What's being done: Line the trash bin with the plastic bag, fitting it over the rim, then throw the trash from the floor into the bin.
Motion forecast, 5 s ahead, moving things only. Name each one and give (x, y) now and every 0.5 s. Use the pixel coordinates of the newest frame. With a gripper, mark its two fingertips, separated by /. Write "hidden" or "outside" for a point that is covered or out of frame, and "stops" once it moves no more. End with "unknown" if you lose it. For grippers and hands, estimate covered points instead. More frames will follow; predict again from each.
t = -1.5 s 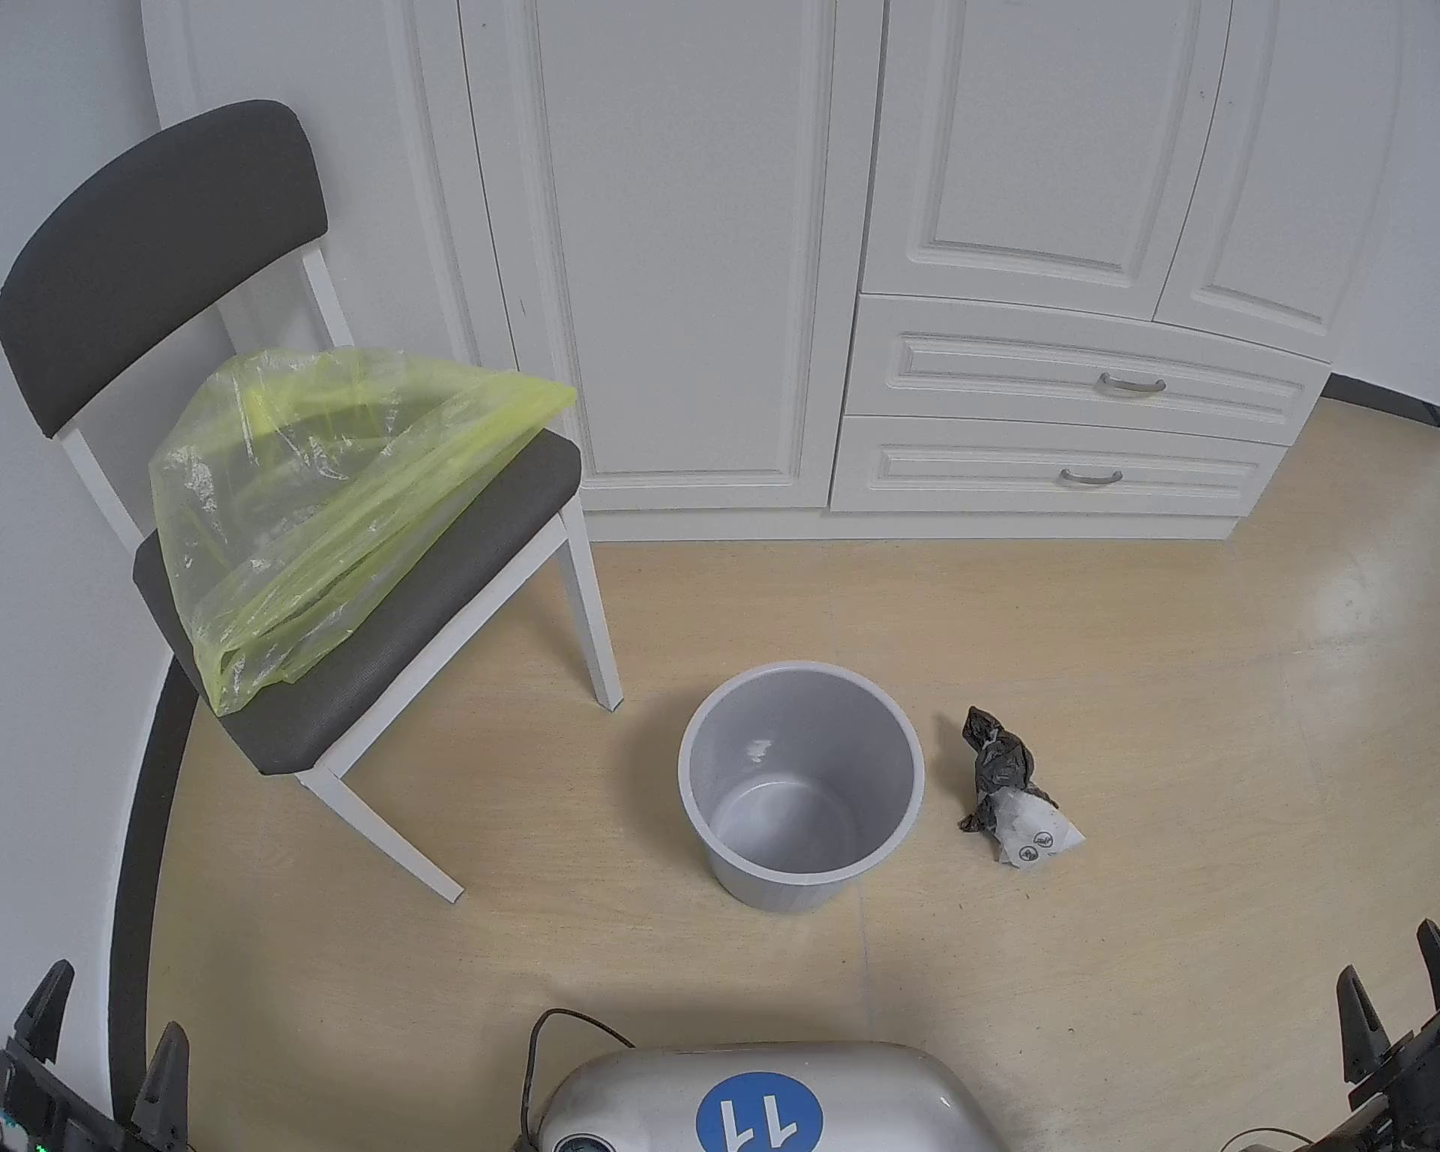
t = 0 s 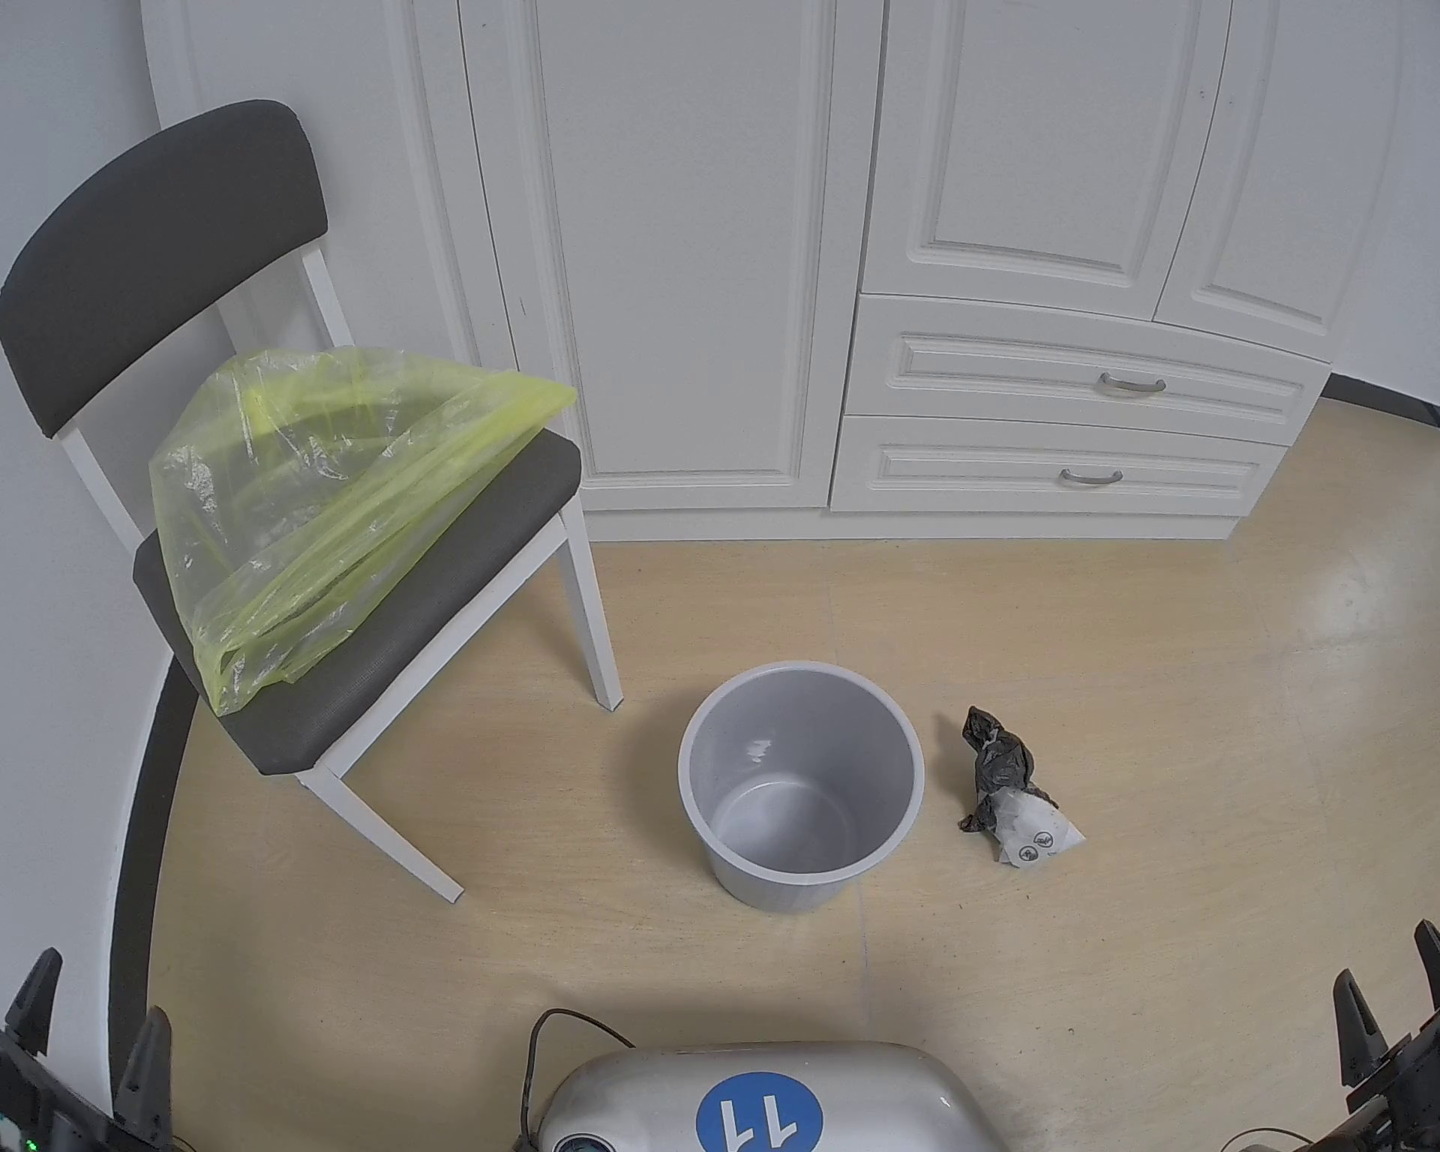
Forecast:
robot's left gripper: (60, 959)/(161, 1016) outside/(26, 938) outside/(83, 763) (67, 662)/(173, 682) (109, 694)/(214, 709) (128, 676)/(232, 682) (125, 661)/(226, 657) (127, 672)/(224, 665) (96, 651)/(188, 639) (103, 635)/(194, 622) (100, 652)/(190, 643)
robot's right gripper: (1344, 976)/(1419, 929) (1387, 942)/outside (1406, 739)/outside (1319, 683)/(1388, 668) (1259, 705)/(1342, 679) (1227, 710)/(1314, 679) (1213, 717)/(1302, 685) (1210, 719)/(1299, 687) (1204, 717)/(1294, 683) stops

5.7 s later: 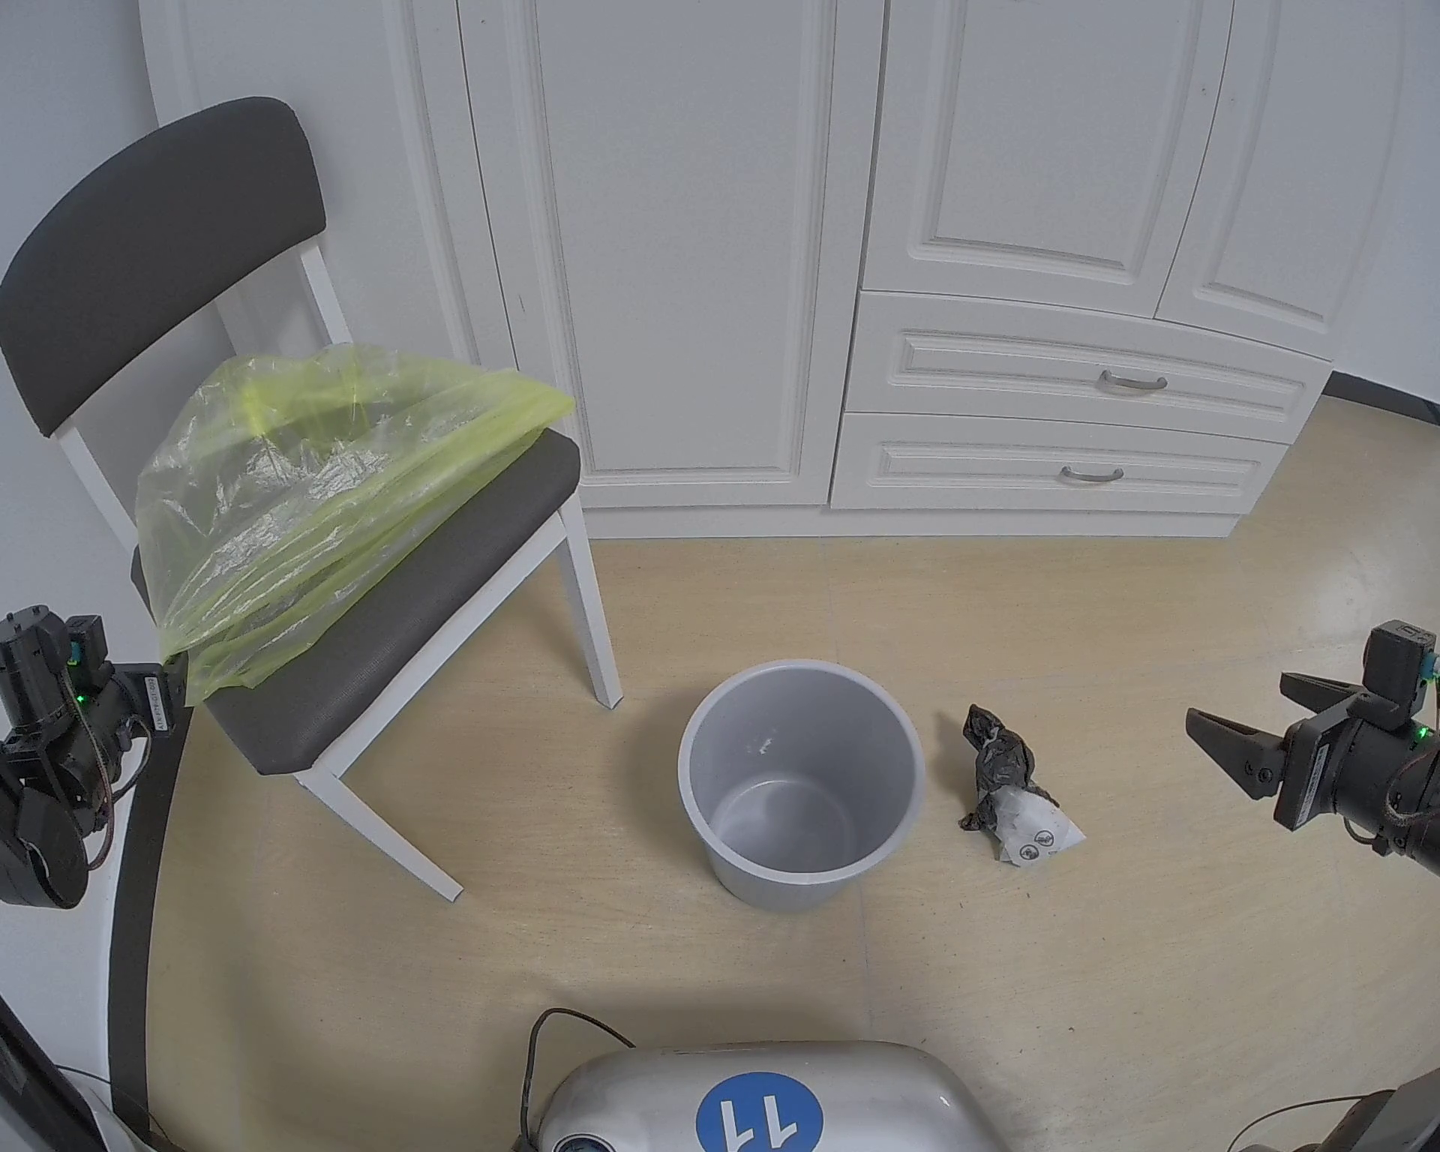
yellow plastic bag: (313, 493) (308, 500) (317, 504) (347, 520) (373, 558) (360, 621) (379, 751) (407, 868) (471, 932) (470, 938) (432, 883)
robot's left gripper: (95, 657)/(179, 654) (148, 650)/(153, 650) (167, 613)/(172, 613) (251, 601)/(257, 602) (276, 538)/(282, 539) (195, 530)/(199, 535) (152, 652)/(154, 664) (168, 664)/(170, 677) (294, 727)/(298, 740) (289, 686)/(293, 697) (248, 564)/(251, 572)
robot's right gripper: (1193, 718)/(1282, 683) (1197, 719)/(1286, 683) (1189, 742)/(1278, 701) (1198, 757)/(1290, 711) (1184, 770)/(1279, 717) (1107, 748)/(1203, 688) (1105, 777)/(1197, 698) (1015, 750)/(1115, 702) (901, 755)/(997, 748) (857, 1033)/(948, 933) (878, 1120)/(957, 987)

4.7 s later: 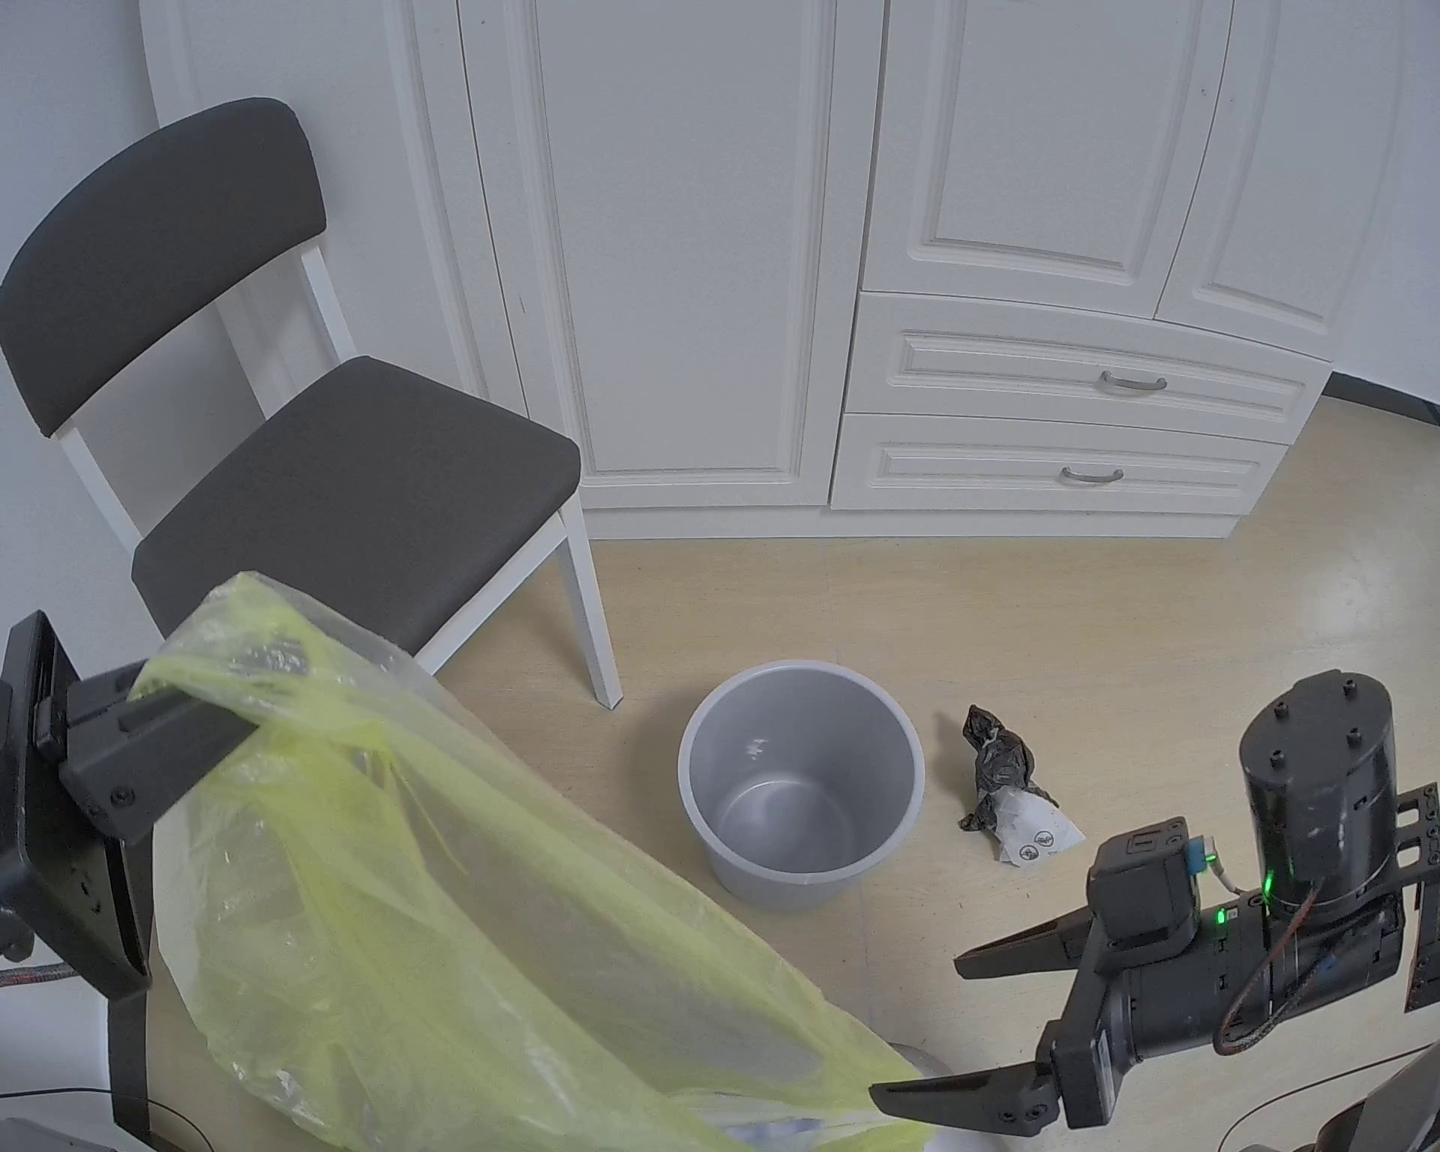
yellow plastic bag: (457, 932) (416, 851) (412, 796) (421, 796) (430, 803) (427, 815) (423, 826) (421, 835) (439, 833) (544, 826) (747, 754)
robot's left gripper: (287, 649)/(292, 659) (237, 571)/(240, 579) (204, 583)/(205, 593) (188, 592)/(188, 602) (175, 599)/(175, 610) (149, 596)/(147, 609) (165, 628)/(163, 642) (169, 634)/(167, 647) (204, 634)/(203, 647) (334, 616)/(339, 625) (466, 655)/(474, 659)
robot's right gripper: (880, 1095)/(961, 970) (865, 1111)/(949, 983) (829, 961)/(932, 885) (834, 883)/(937, 831) (803, 914)/(908, 868) (767, 908)/(866, 866) (761, 892)/(848, 838) (763, 919)/(849, 866) (817, 867)/(822, 864) (871, 809)/(877, 808) (994, 564)/(1000, 566)

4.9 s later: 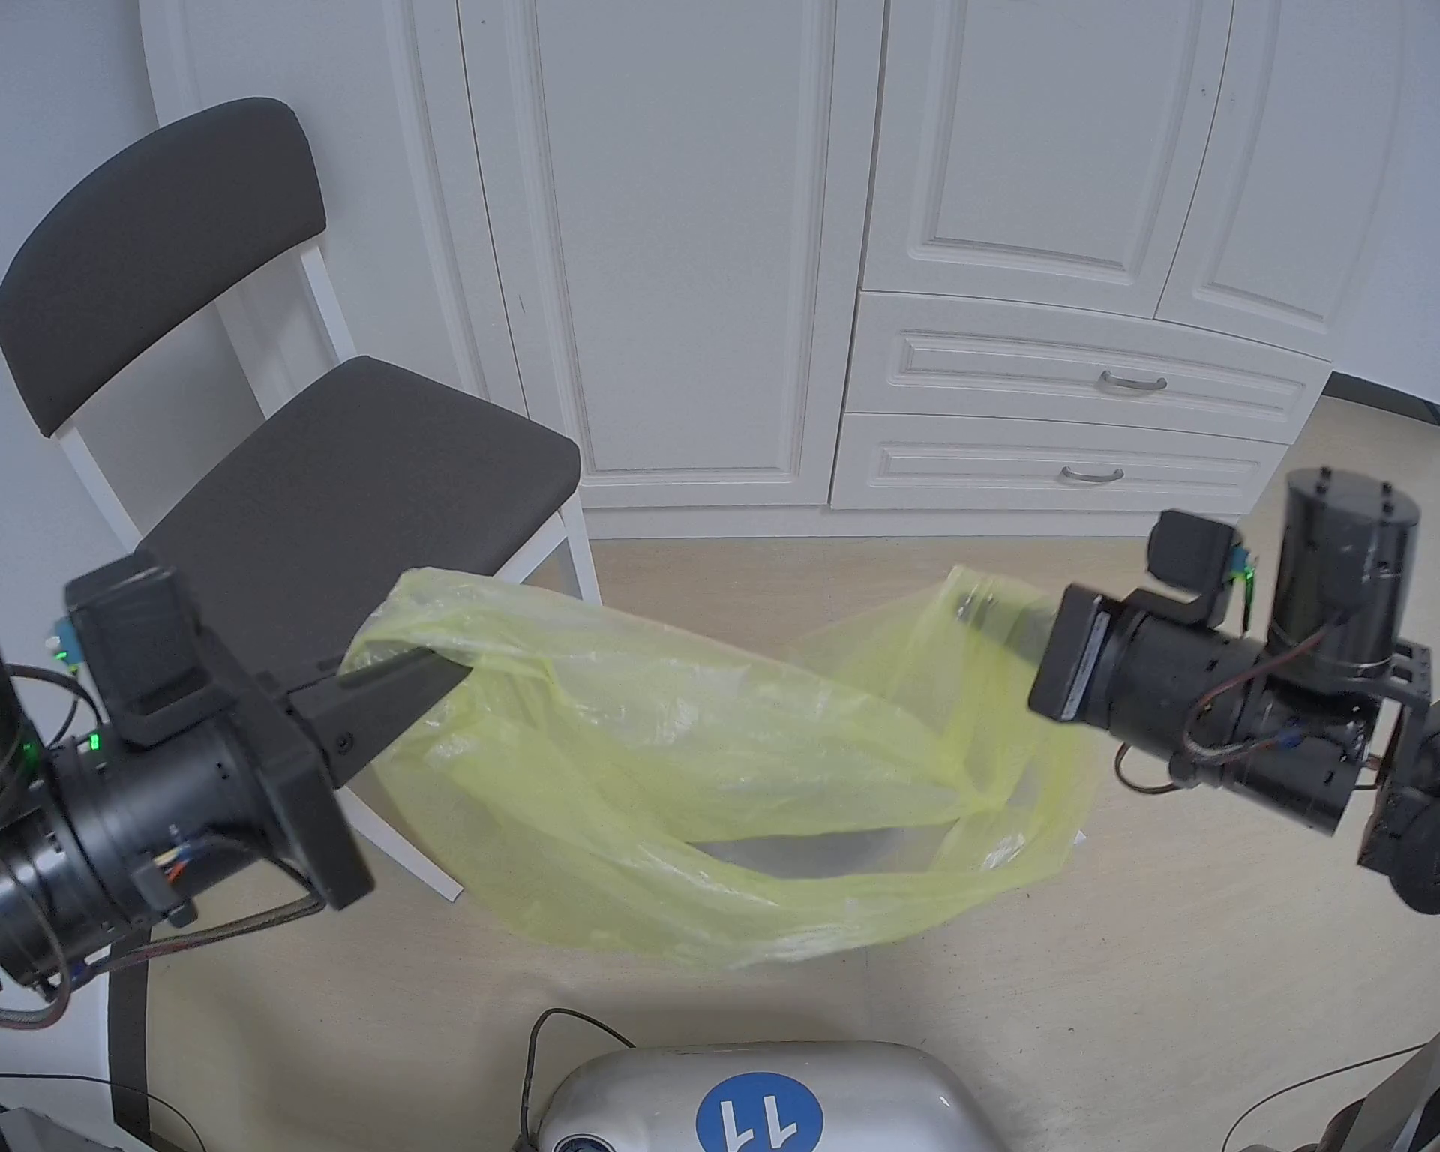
yellow plastic bag: (727, 770) (826, 691) (842, 812) (861, 846) (881, 880) (882, 873) (888, 803) (866, 767) (834, 777) (846, 790) (859, 799)
robot's left gripper: (457, 645)/(465, 649) (484, 695)/(492, 698) (508, 702)/(515, 707) (594, 741)/(602, 747) (768, 813)/(776, 820) (818, 757)/(827, 761) (764, 676)/(772, 678) (756, 616)/(762, 614) (768, 659)/(774, 657) (774, 692)/(780, 691) (813, 695)/(819, 694)
robot's right gripper: (964, 605)/(969, 606) (1071, 547)/(1076, 548) (1110, 751)/(1116, 746) (1078, 822)/(1084, 816) (1016, 832)/(1022, 825) (949, 824)/(955, 818) (990, 699)/(996, 696) (886, 642)/(892, 642) (850, 689)/(856, 689) (867, 704)/(873, 705) (910, 695)/(916, 695)

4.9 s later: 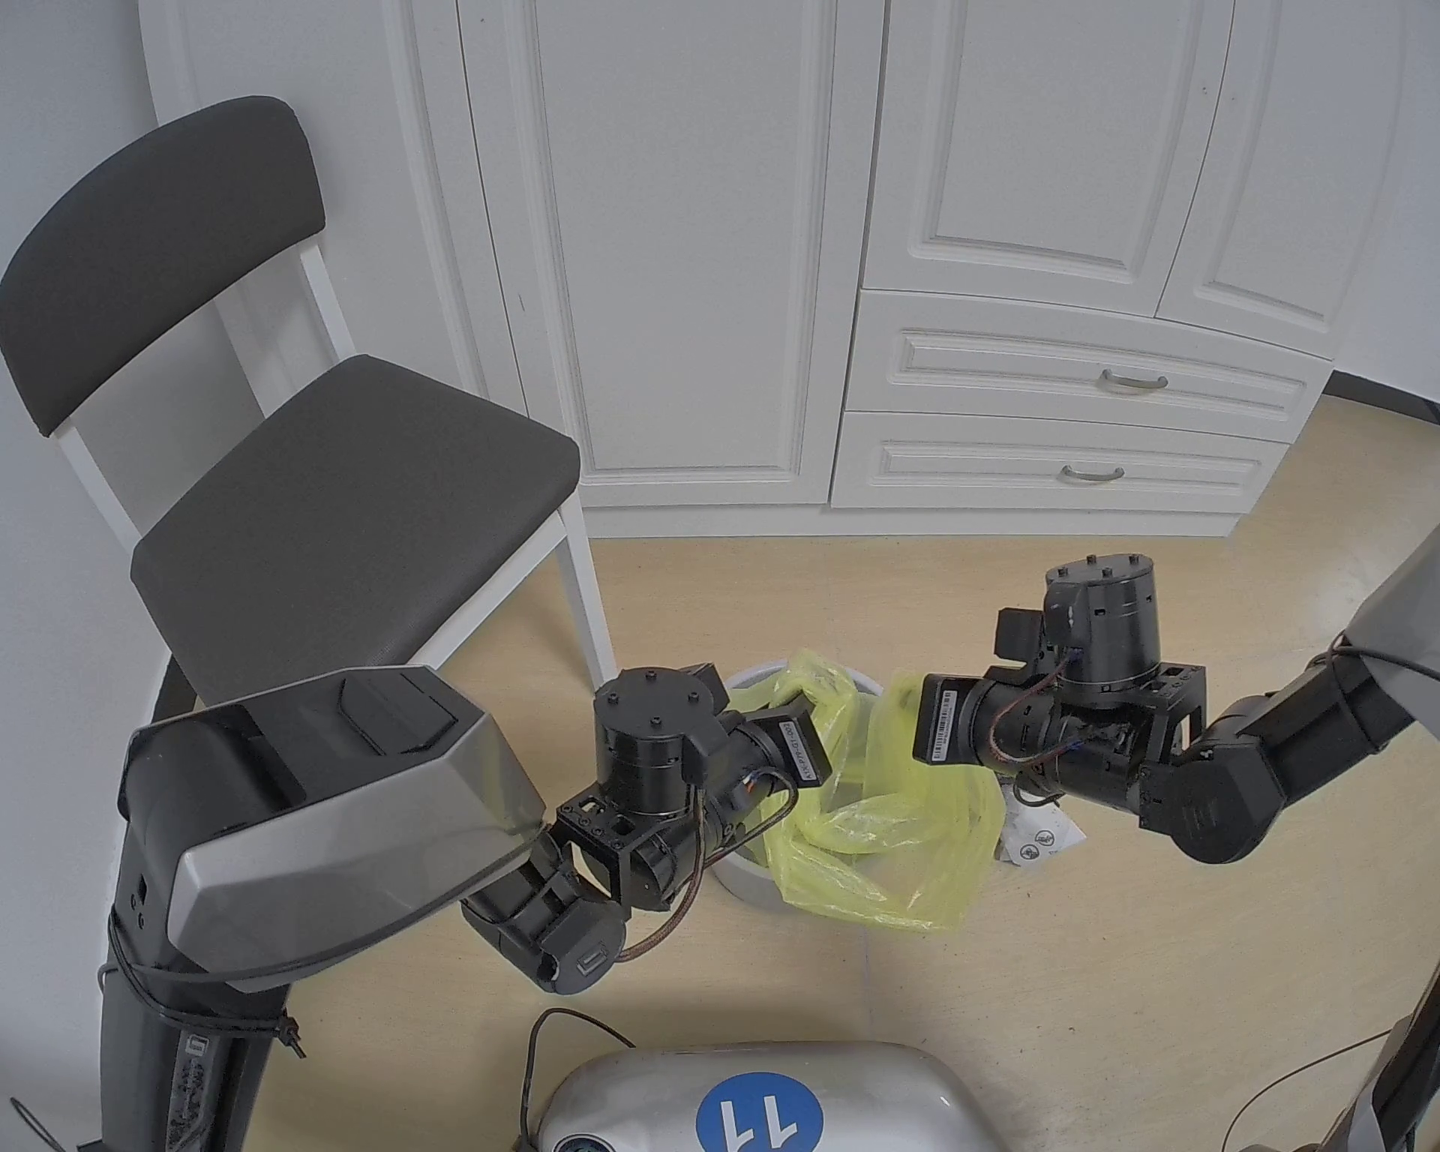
yellow plastic bag: (860, 799) (858, 799) (844, 793) (821, 785) (799, 776) (806, 783) (810, 772) (813, 795) (814, 820) (812, 834) (805, 829)
robot's left gripper: (805, 694)/(811, 693) (796, 697)/(801, 696) (750, 712)/(755, 711) (690, 691)/(694, 690) (689, 696)/(694, 694) (709, 739)/(714, 738) (667, 703)/(673, 702) (640, 713)/(645, 713) (627, 768)/(633, 769) (631, 791)/(636, 792) (616, 788)/(621, 789)
robot's right gripper: (905, 698)/(910, 698) (890, 707)/(896, 706) (854, 734)/(859, 734) (810, 706)/(814, 708) (827, 675)/(831, 677) (853, 686)/(857, 688) (928, 644)/(932, 645) (999, 765)/(1004, 763) (1014, 831)/(1019, 828) (992, 853)/(996, 850) (1002, 850)/(1006, 846)

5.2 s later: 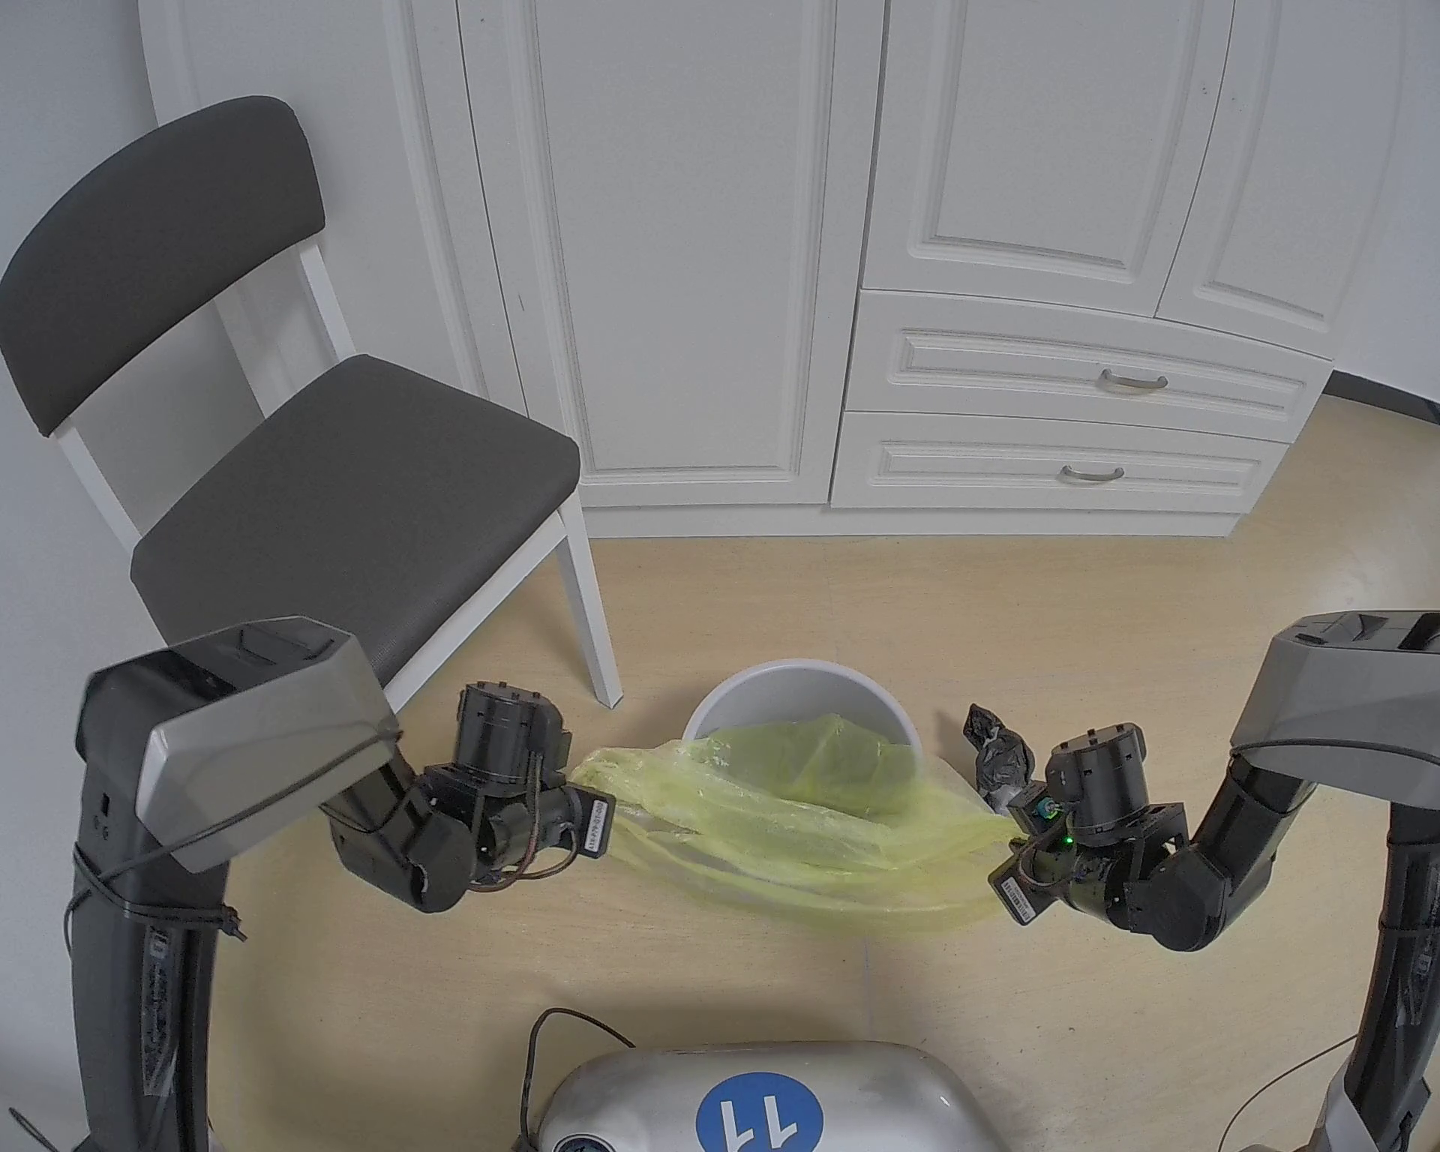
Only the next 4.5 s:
robot's left gripper: (586, 791)/(591, 792) (581, 796)/(586, 798) (615, 753)/(620, 754) (602, 752)/(607, 752) (605, 771)/(610, 771) (604, 771)/(609, 772) (604, 773)/(609, 774) (566, 777)/(651, 792) (563, 781)/(656, 798) (565, 790)/(657, 807)
robot's right gripper: (1018, 843)/(1022, 839) (1018, 847)/(1022, 843) (965, 806)/(969, 804) (957, 798)/(961, 796) (921, 841)/(998, 798) (929, 863)/(989, 812) (921, 832)/(995, 771) (824, 879)/(907, 798) (798, 821)/(871, 740) (817, 836)/(883, 762)

